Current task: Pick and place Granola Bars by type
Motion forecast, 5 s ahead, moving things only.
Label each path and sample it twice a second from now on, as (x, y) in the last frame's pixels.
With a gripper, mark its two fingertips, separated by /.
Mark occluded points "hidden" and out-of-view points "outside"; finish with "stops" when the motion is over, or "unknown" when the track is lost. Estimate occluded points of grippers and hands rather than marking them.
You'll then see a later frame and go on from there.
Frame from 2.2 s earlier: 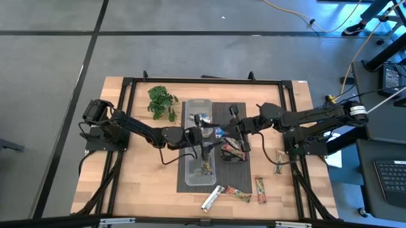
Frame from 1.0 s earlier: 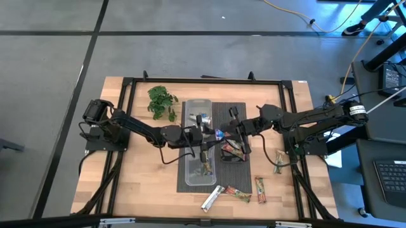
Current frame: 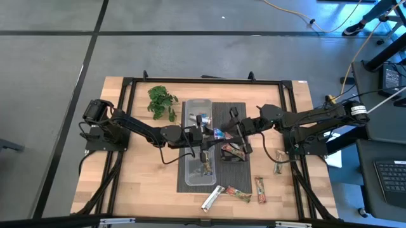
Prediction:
blue and purple granola bar: (219, 136) (212, 145) (205, 154) (204, 155) (204, 156) (203, 158) (200, 161) (197, 163) stops
robot's left gripper: (223, 133)/(224, 139) (222, 140)/(222, 145) (207, 151)/(206, 156) (201, 153)/(199, 158) (201, 152)/(199, 156) (200, 155)/(198, 159) (198, 157)/(195, 161) (199, 156)/(197, 160) (199, 156)/(197, 161) (202, 152)/(199, 159) (204, 138)/(203, 145)
robot's right gripper: (221, 142)/(218, 133) (235, 141)/(231, 131) (235, 137)/(233, 127) (235, 137)/(233, 128) (235, 137)/(234, 128) (235, 137)/(234, 128) (235, 137)/(234, 128) (235, 137)/(234, 128) (236, 138)/(235, 129) (239, 141)/(238, 133) (265, 146)/(271, 141)

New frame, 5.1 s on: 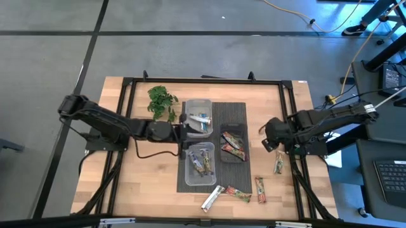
robot's right gripper: (269, 146)/(275, 142) (270, 147)/(275, 142) (272, 151)/(278, 147) (273, 155)/(280, 150) (276, 161)/(283, 158) (276, 163)/(286, 159) (276, 162)/(288, 160) (271, 165)/(283, 163) (272, 165)/(284, 165) (269, 166)/(281, 167) (270, 166)/(277, 167)

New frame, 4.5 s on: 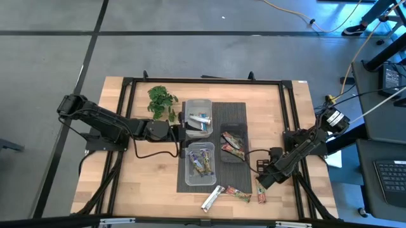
tan and white granola bar: hidden hidden hidden hidden hidden (265, 140) (239, 126) (214, 119) (204, 114) (202, 114) (201, 116)
robot's right gripper: (269, 166)/(281, 167) (270, 166)/(277, 167) (272, 166)/(277, 166) (273, 165)/(277, 165) (276, 163)/(280, 163) (264, 146)/(267, 144) (242, 132)/(245, 130) (215, 120)/(217, 117) (203, 117)/(204, 113) (203, 119)/(205, 116) (203, 120)/(204, 117)

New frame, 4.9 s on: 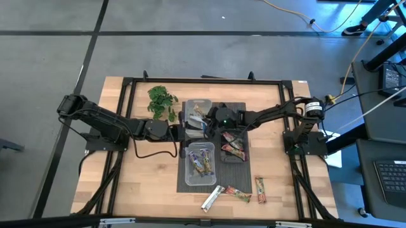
tan and white granola bar: (201, 115) (200, 122) (199, 127) stops
robot's right gripper: (203, 120)/(204, 117) (203, 120)/(206, 114) (231, 128)/(233, 121) (248, 153)/(248, 146) (263, 175)/(261, 168) (269, 174)/(272, 170) (265, 171)/(269, 168) (259, 182)/(266, 178) (260, 188)/(270, 185) (258, 189)/(268, 186) (262, 188)/(268, 185)

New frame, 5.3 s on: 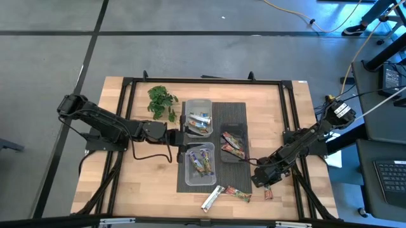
red and green granola bar: (266, 187) (263, 188) (255, 180) (240, 158) (231, 144) stops
robot's right gripper: (266, 184)/(270, 183) (261, 184)/(264, 182) (256, 191)/(258, 188) (241, 170)/(242, 166) (234, 145)/(235, 141) (232, 144)/(234, 141) (232, 146)/(234, 142) (228, 145)/(230, 138) (233, 166)/(233, 159) (236, 195)/(235, 187) (235, 199)/(234, 191)

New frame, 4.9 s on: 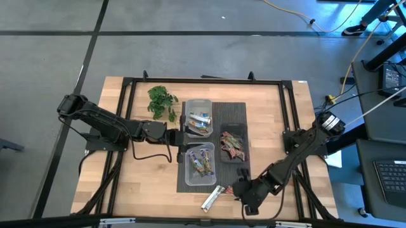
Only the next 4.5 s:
red and green granola bar: (238, 194) (238, 194) (238, 194) (238, 194) (238, 195) (242, 178) (239, 154) (236, 145) (234, 141) (234, 141)
robot's right gripper: (235, 199)/(234, 192) (237, 203)/(236, 189) (238, 199)/(237, 185) (238, 198)/(238, 187) (239, 196)/(239, 190) (242, 184)/(243, 178) (241, 156)/(243, 151) (241, 143)/(243, 138) (234, 146)/(237, 142) (235, 147)/(238, 139)

